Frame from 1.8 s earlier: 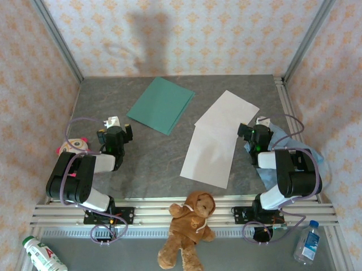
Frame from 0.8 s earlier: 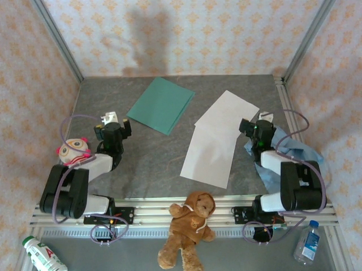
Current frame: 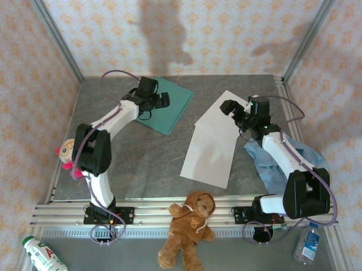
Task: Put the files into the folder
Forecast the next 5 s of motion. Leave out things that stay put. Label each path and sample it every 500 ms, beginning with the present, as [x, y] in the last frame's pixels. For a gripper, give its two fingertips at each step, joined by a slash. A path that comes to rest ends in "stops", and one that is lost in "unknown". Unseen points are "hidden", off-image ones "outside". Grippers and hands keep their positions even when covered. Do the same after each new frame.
green folder: [161, 105] [161, 105] [162, 112] [161, 125] [160, 131] [160, 131] [160, 131] [159, 131] [158, 130] [159, 129] [163, 125]
robot's left gripper: [145, 102]/[164, 99] [147, 115]/[164, 111] [151, 126]/[167, 120] [155, 146]/[172, 140] [137, 134]/[155, 126] [124, 141]/[139, 133] [125, 142]/[140, 134] [129, 143]/[142, 135] [130, 144]/[143, 136] [131, 144]/[145, 135] [137, 141]/[152, 133]
robot's right gripper: [223, 106]/[235, 118] [204, 116]/[216, 127] [202, 116]/[214, 128] [194, 120]/[206, 131] [176, 123]/[187, 131] [175, 127]/[184, 133] [174, 130]/[184, 136] [172, 132]/[182, 137] [169, 130]/[178, 136] [165, 123]/[173, 129] [161, 116]/[169, 123]

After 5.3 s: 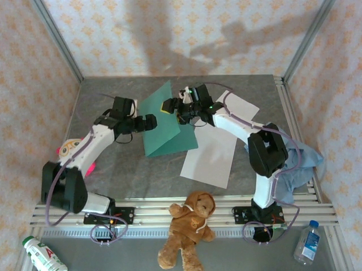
green folder: [166, 123] [166, 123] [166, 123] [164, 121] [164, 121] [167, 122] [163, 121] [155, 120] [149, 120] [144, 123] [144, 125]
robot's left gripper: [136, 127]/[154, 123] [151, 136]/[170, 143] [155, 130]/[173, 136] [156, 127]/[170, 133] [160, 126]/[163, 128] [153, 123]/[154, 123] [137, 122]/[137, 122] [114, 133]/[127, 128] [100, 140]/[117, 132] [97, 152]/[115, 141] [107, 142]/[122, 132]
robot's right gripper: [161, 110]/[169, 117] [161, 108]/[170, 117] [159, 107]/[168, 117] [156, 102]/[165, 113] [155, 102]/[164, 113] [164, 98]/[174, 109] [177, 105]/[188, 115] [177, 111]/[188, 120] [175, 119]/[187, 127] stops

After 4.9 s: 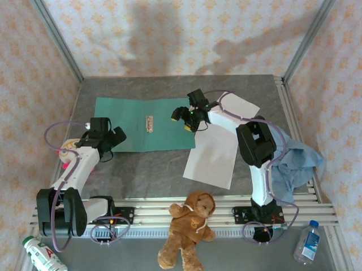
green folder: [144, 125] [144, 125] [144, 125] [146, 125] [148, 125] [151, 125] [151, 125] [151, 125] [151, 124] [156, 126] [161, 127]
white paper sheet: [212, 157] [212, 157] [212, 157] [212, 157] [212, 157] [212, 157] [212, 157] [212, 157] [212, 157] [215, 162] [217, 168]
robot's left gripper: [102, 146]/[119, 135] [125, 132]/[140, 126] [141, 129]/[154, 125] [150, 122]/[163, 118] [151, 123]/[162, 122] [152, 130]/[162, 131] [156, 118]/[169, 119] [171, 115]/[184, 113] [173, 121]/[185, 119] [181, 124]/[193, 123] [186, 128]/[197, 129]
robot's right gripper: [173, 119]/[185, 127] [176, 119]/[187, 127] [200, 123]/[211, 132] [211, 134]/[221, 144] [213, 134]/[223, 144] [217, 132]/[228, 142] [227, 126]/[236, 137] [217, 115]/[226, 124] [205, 117]/[215, 125] [207, 116]/[217, 124] [213, 121]/[223, 130]

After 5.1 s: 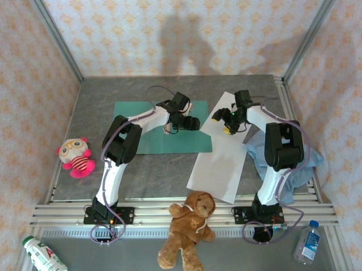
white paper sheet: [230, 119] [230, 119] [228, 120] [219, 123] [215, 126] [214, 126] [213, 126] [211, 123] [210, 121] [209, 121] [206, 120]
robot's left gripper: [185, 127]/[197, 127] [175, 116]/[188, 114] [165, 133]/[177, 130] [166, 133]/[177, 131] [165, 129]/[176, 126] [185, 117]/[196, 116] [189, 123]/[200, 122] [189, 123]/[200, 122] [189, 124]/[203, 122] [190, 124]/[202, 123] [190, 124]/[197, 122]
robot's right gripper: [214, 121]/[223, 129] [200, 120]/[210, 127] [192, 123]/[203, 130] [181, 129]/[192, 135] [181, 128]/[192, 135] [219, 124]/[228, 133] [221, 127]/[230, 137] [219, 124]/[228, 133] [217, 122]/[225, 131] [214, 120]/[222, 130] [218, 114]/[225, 125]

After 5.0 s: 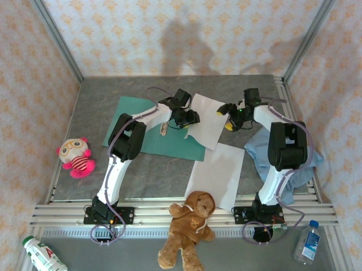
white paper sheet: [206, 120] [204, 118] [202, 117] [202, 117] [201, 117] [201, 118] [202, 118] [200, 118] [201, 118] [199, 119] [198, 120]
robot's left gripper: [190, 124]/[197, 122] [189, 121]/[193, 118] [189, 120]/[193, 116] [191, 121]/[194, 117] [192, 120]/[196, 115] [192, 120]/[195, 115] [192, 122]/[195, 117] [192, 121]/[195, 116] [192, 122]/[195, 117] [192, 119]/[195, 114] [191, 121]/[193, 116]
robot's right gripper: [218, 115]/[225, 125] [219, 120]/[224, 132] [217, 122]/[220, 135] [215, 119]/[217, 132] [215, 116]/[215, 125] [213, 122]/[214, 133] [212, 120]/[213, 128] [211, 122]/[212, 129] [209, 125]/[210, 132] [208, 121]/[209, 128] [208, 119]/[208, 127]

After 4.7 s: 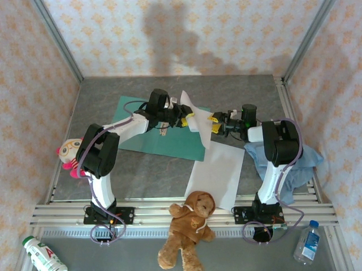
green folder: [159, 128] [159, 128] [159, 128] [159, 128] [159, 128] [159, 128] [172, 120] stops
white paper sheet: [197, 120] [199, 120] [198, 120] [193, 122] [201, 109] [182, 91] [183, 82] [182, 83] [172, 98] [172, 105] [173, 110]
robot's left gripper: [192, 119]/[194, 114] [191, 122]/[193, 117] [189, 122]/[191, 116] [180, 124]/[186, 112] [141, 125]/[154, 114] [136, 142]/[150, 133] [157, 141]/[168, 132] [151, 139]/[162, 129] [130, 141]/[140, 131] stops
robot's right gripper: [208, 118]/[208, 126] [206, 122]/[206, 130] [205, 124]/[205, 128] [206, 122]/[206, 123] [206, 100]/[206, 100] [182, 81]/[182, 81] [184, 75]/[185, 75] [182, 74]/[182, 74] [169, 88]/[169, 88] [184, 98]/[184, 98] [181, 104]/[181, 104]

